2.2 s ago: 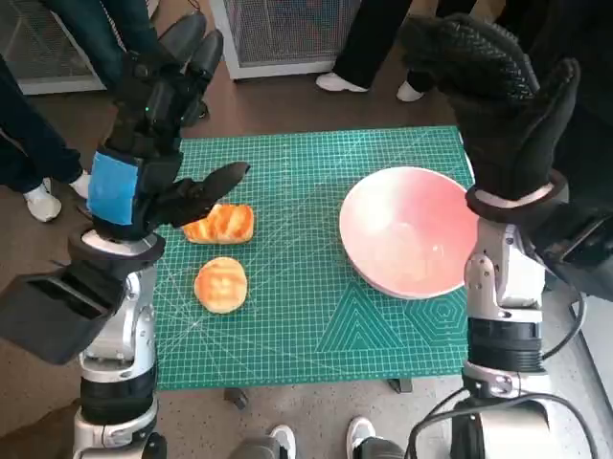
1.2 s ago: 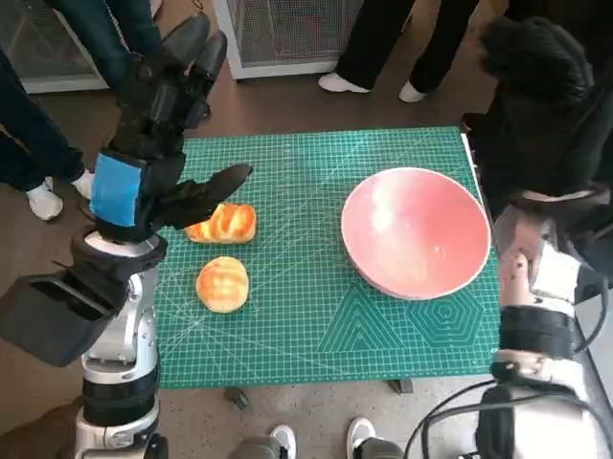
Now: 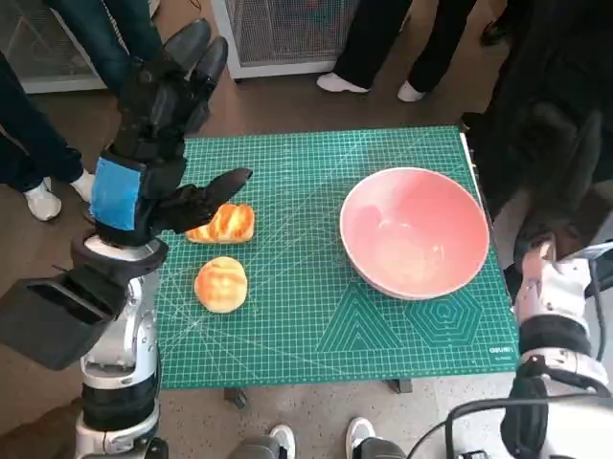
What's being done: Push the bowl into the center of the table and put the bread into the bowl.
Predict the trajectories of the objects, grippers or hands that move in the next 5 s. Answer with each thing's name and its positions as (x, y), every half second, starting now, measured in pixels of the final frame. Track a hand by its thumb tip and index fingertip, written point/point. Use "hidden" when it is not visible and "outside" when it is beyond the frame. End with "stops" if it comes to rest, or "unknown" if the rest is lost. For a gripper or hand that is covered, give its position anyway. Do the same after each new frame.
pink bowl: (414, 232) (414, 232) (414, 232) (409, 232) (393, 231) (377, 234) (358, 235) (338, 236) (328, 237) stops
left robot hand: (250, 172)/(223, 40) (249, 174)/(222, 43) (248, 174)/(221, 43) (248, 174)/(221, 44) (246, 172)/(218, 43) (244, 170)/(214, 43) (238, 172)/(209, 46) (235, 172)/(204, 48) (231, 173)/(200, 49) stops
right robot hand: (595, 116)/(532, 112) (561, 144)/(499, 148) (539, 159)/(480, 164) (518, 165)/(462, 172) (495, 167)/(440, 174) (476, 167)/(421, 174) (458, 160)/(403, 167) (439, 152)/(383, 161) (428, 146)/(373, 156) (462, 109)/(391, 109) (506, 70)/(412, 57)

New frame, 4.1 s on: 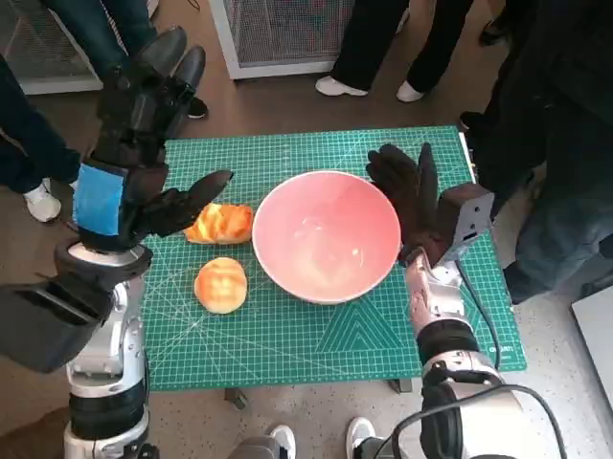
left robot hand: (231, 173)/(199, 49) (229, 173)/(197, 49) (228, 173)/(195, 49) (227, 170)/(196, 43) (228, 172)/(199, 41) (210, 197)/(195, 64) (182, 228)/(195, 107) (186, 243)/(210, 140) (190, 249)/(217, 156) (195, 249)/(221, 169) (202, 250)/(225, 182)
right robot hand: (426, 145)/(372, 155) (468, 104)/(394, 102) (515, 70)/(413, 52) (574, 68)/(415, 26) (575, 82)/(407, 39) (574, 85)/(407, 41) (575, 85)/(406, 42) (572, 85)/(404, 43) (572, 86)/(405, 45) (573, 86)/(406, 45) (577, 84)/(408, 43)

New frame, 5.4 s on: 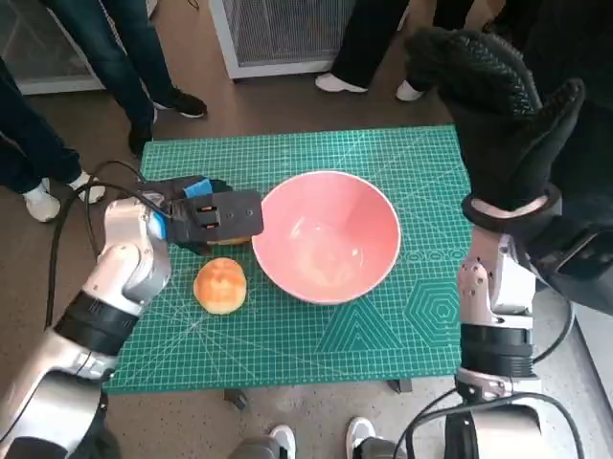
long striped bread: (218, 224) (218, 224) (218, 224) (218, 223) (215, 221) (212, 214) (206, 183) (223, 156) (276, 166) (325, 200) (335, 223)
left robot hand: (209, 252)/(231, 190) (210, 252)/(231, 195) (208, 249)/(229, 199) (207, 246)/(227, 201) (205, 243)/(224, 199) (201, 235)/(221, 192) (193, 205)/(214, 161) (206, 182)/(229, 128) (250, 189)/(284, 132) (295, 214)/(341, 168) (296, 227)/(354, 181)
right robot hand: (578, 82)/(410, 40) (580, 86)/(411, 42) (585, 91)/(415, 43) (590, 94)/(419, 43) (594, 95)/(420, 42) (596, 96)/(421, 42) (594, 96)/(417, 44) (591, 97)/(414, 46) (591, 99)/(413, 48) (594, 99)/(414, 47) (599, 100)/(417, 47)

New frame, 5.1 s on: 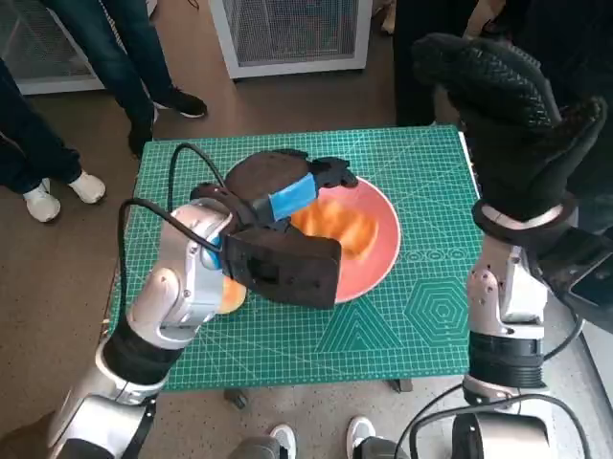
long striped bread: (335, 227) (327, 257) (331, 243) stops
left robot hand: (294, 229)/(354, 183) (289, 241)/(352, 170) (274, 248)/(336, 164) (232, 258)/(297, 149) (198, 281)/(247, 164) (184, 303)/(231, 189) (188, 309)/(231, 207) (195, 311)/(234, 223) (202, 313)/(237, 240) (209, 313)/(240, 246) (213, 310)/(242, 250)
human hand on the right: outside outside (438, 1)/(411, 30) (444, 4)/(401, 41) outside outside outside outside outside (455, 23)/(397, 60) (460, 36)/(399, 83)

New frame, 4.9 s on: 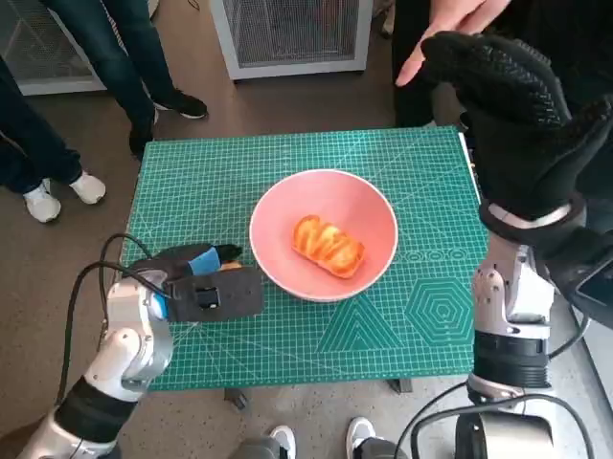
round bread bun: (220, 285) (222, 273) (222, 281) (215, 287) (195, 264) (193, 219) (246, 201) (312, 201) (325, 202) (337, 204) (325, 210)
left robot hand: (213, 313)/(241, 251) (216, 301)/(244, 242) (216, 305)/(245, 258) (207, 311)/(236, 269) (187, 289)/(220, 243) (172, 250)/(220, 188) (222, 230)/(277, 166) (285, 224)/(346, 173) (304, 225)/(354, 177) (323, 227)/(363, 181) (318, 231)/(375, 158)
human hand on the left: outside outside outside outside outside outside outside outside outside (23, 19)/(34, 35) (5, 38)/(13, 48)

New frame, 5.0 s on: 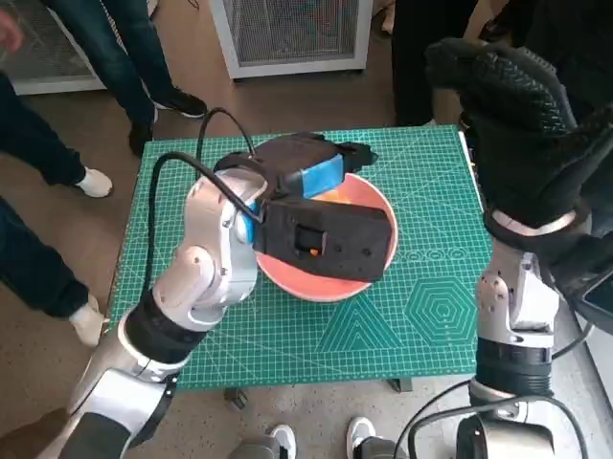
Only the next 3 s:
left robot hand: (318, 231)/(375, 158) (292, 220)/(365, 132) (272, 196)/(301, 101) (252, 172)/(238, 69) (236, 154)/(188, 45) (238, 162)/(194, 49) (240, 169)/(200, 54)
right robot hand: (611, 105)/(430, 52) (611, 104)/(432, 51) (611, 96)/(431, 44) (610, 88)/(429, 37) (608, 80)/(427, 31) (600, 72)/(422, 25) (592, 65)/(418, 20)

